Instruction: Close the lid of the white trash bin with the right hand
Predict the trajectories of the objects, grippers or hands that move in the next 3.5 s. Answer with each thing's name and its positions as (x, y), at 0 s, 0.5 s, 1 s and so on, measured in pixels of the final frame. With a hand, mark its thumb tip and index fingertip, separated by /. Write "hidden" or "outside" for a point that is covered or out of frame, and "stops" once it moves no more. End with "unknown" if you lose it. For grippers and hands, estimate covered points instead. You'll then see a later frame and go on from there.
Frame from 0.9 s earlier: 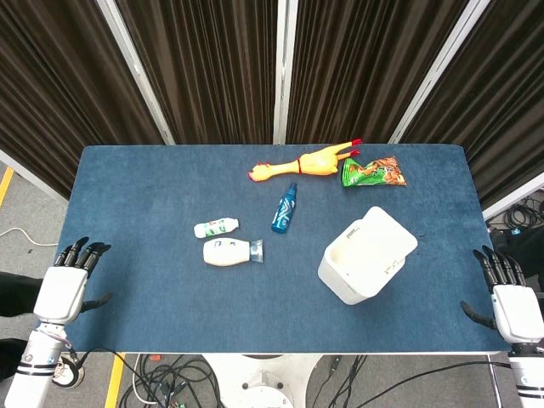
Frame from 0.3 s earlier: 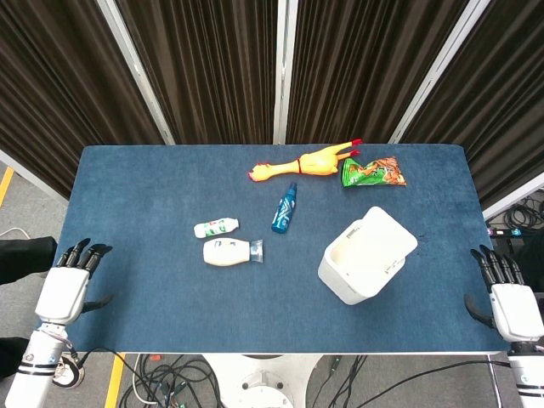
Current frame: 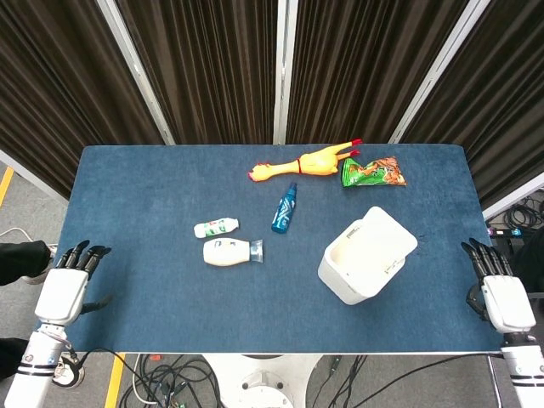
white trash bin lid: (385, 237) (385, 237) (374, 246) (366, 253) (365, 258) stops
right robot hand: (473, 287)/(462, 243) (434, 266)/(411, 225) (411, 276)/(384, 239) (392, 293)/(359, 258) (392, 300)/(356, 269) (389, 302)/(354, 270) (431, 292)/(403, 251) (477, 296)/(481, 250)

